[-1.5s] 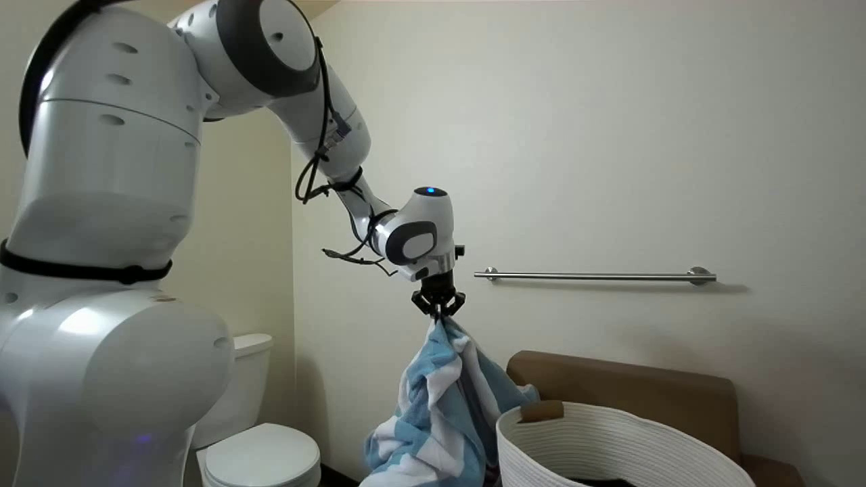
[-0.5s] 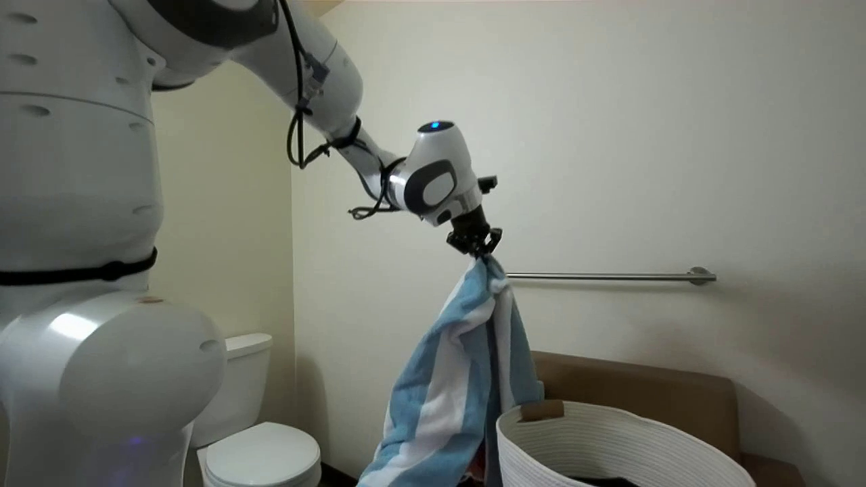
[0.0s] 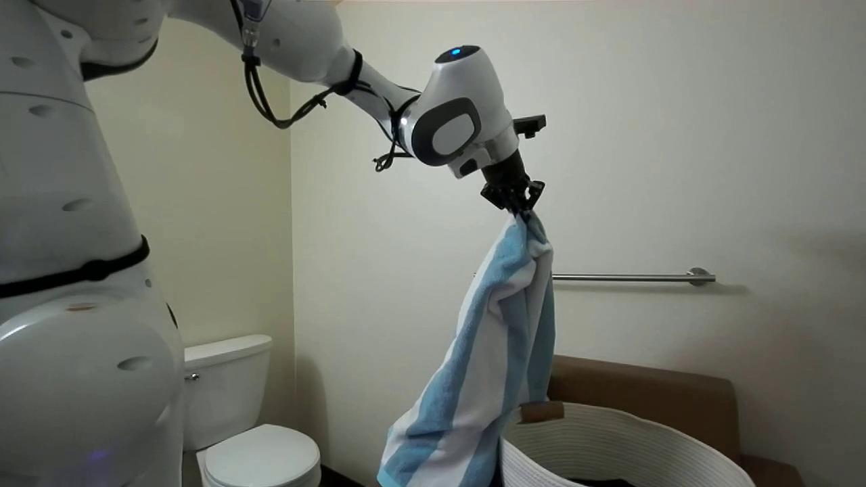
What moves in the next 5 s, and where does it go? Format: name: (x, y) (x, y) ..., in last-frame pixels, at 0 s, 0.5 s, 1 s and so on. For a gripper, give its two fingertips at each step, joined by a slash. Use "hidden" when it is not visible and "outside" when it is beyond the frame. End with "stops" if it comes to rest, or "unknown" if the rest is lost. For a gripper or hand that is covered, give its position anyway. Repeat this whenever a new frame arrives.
blue and white striped towel: (482, 368) (494, 354) (506, 341) (517, 331) (532, 324) (554, 309) (571, 310) (588, 315) (592, 366) (589, 394) (598, 407)
gripper: (521, 220)/(525, 221) (526, 224)/(530, 225) (551, 167)/(556, 168) (560, 124)/(563, 125) (563, 118)/(566, 120) (621, 68)/(625, 70) (610, 21)/(613, 24) (587, 91)/(590, 93) (601, 196)/(604, 199) (607, 253)/(610, 257) (627, 297)/(630, 300)

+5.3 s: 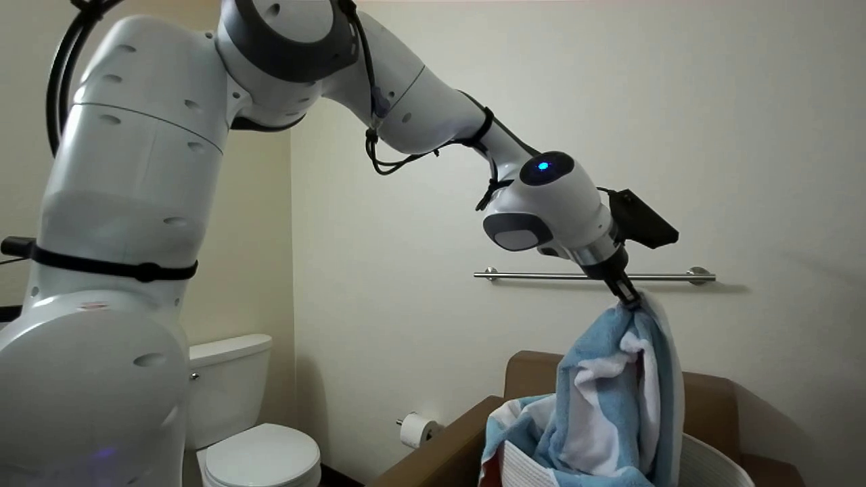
blue and white striped towel: (602, 414) (616, 430) (630, 447) (636, 453) stops
gripper: (625, 297)/(632, 306) (616, 286)/(637, 311) (602, 171)/(635, 193) (581, 198)/(612, 227) (521, 318)/(545, 349) (516, 336)/(540, 367) (507, 337)/(531, 365) (504, 399)/(530, 421) (518, 383)/(544, 399) (522, 413)/(552, 429) (513, 410)/(544, 424)

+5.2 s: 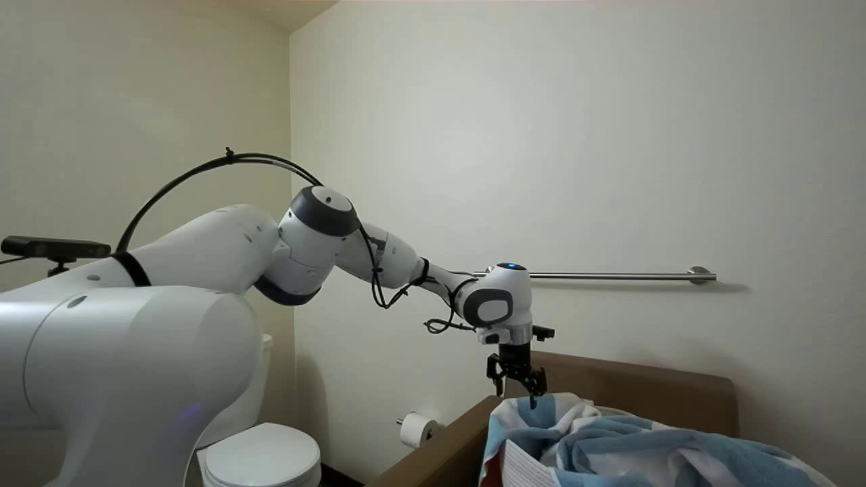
white woven laundry basket: (620, 457) (620, 457) (620, 457) (623, 457) (631, 456) (637, 456) (644, 456) (647, 456) (637, 456) (626, 457) (621, 457)
gripper: (502, 397)/(533, 409) (493, 406)/(525, 422) (497, 425)/(521, 437) (508, 425)/(517, 429) (537, 418)/(544, 424) (566, 418)/(573, 425) (576, 406)/(581, 413) (572, 404)/(578, 412) (576, 384)/(583, 394) (580, 308)/(601, 329) (528, 328)/(553, 352)

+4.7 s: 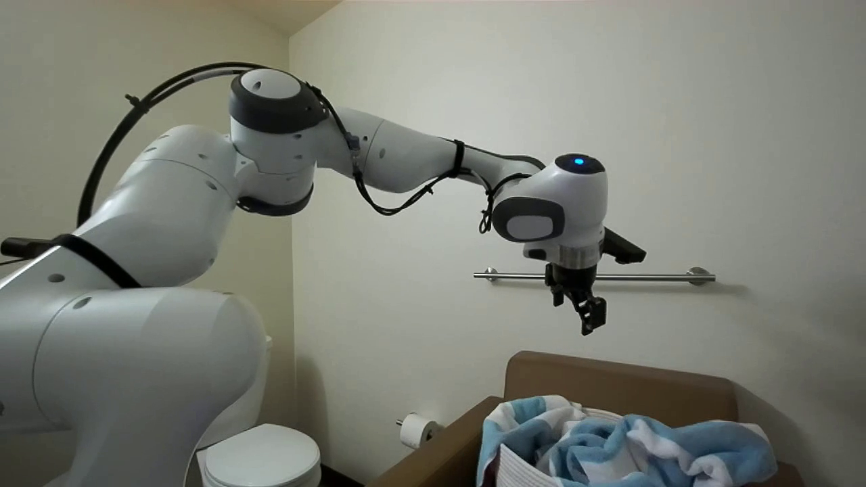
blue and white striped towel: (626, 448) (626, 448) (626, 449) (625, 449) (625, 448) (628, 446) (631, 437) (644, 428) (645, 433) (637, 448) (628, 463)
gripper: (561, 306)/(586, 332) (512, 351)/(538, 374) (520, 409)/(544, 427) (518, 403)/(528, 410) (522, 406)/(525, 408) (533, 395)/(537, 397) (569, 368)/(572, 370) (614, 350)/(619, 353) (662, 359)/(666, 362) (636, 455)/(641, 458) outside

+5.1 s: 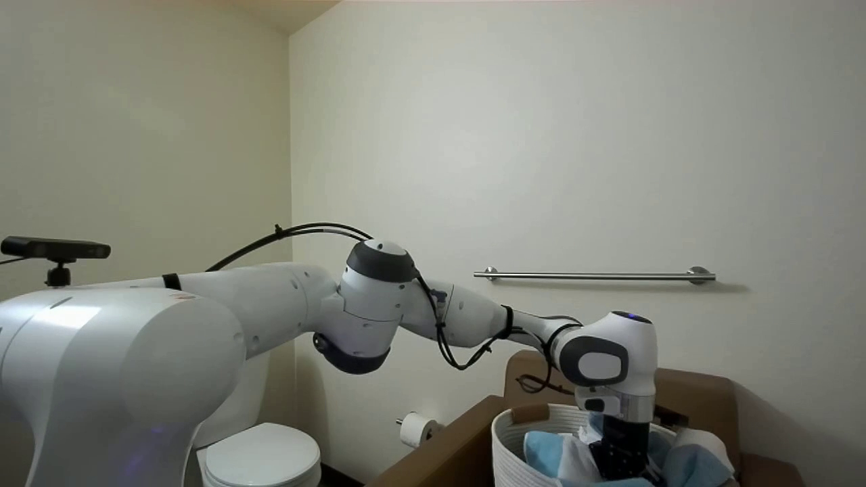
gripper: outside outside outside (564, 428)/(601, 446) (532, 367)/(562, 385) (483, 362)/(508, 382) (453, 416)/(479, 438) (449, 444)/(479, 462) (448, 445)/(478, 463) (417, 463)/(444, 486) (434, 456)/outside

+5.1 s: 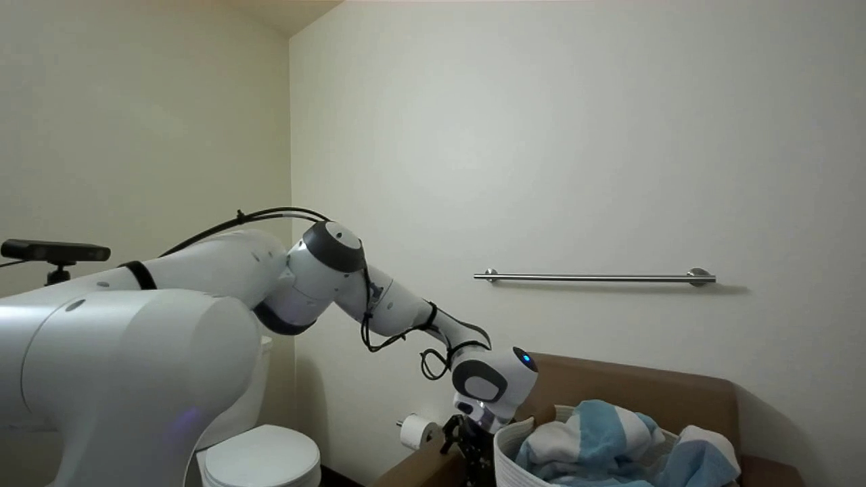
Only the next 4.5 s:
gripper: (444, 454)/outside (472, 435)/(483, 470) (482, 413)/(491, 443) (477, 444)/(482, 476) (467, 459)/outside (467, 456)/outside (457, 436)/(460, 468) (458, 443)/(459, 478) (494, 463)/outside (483, 473)/outside

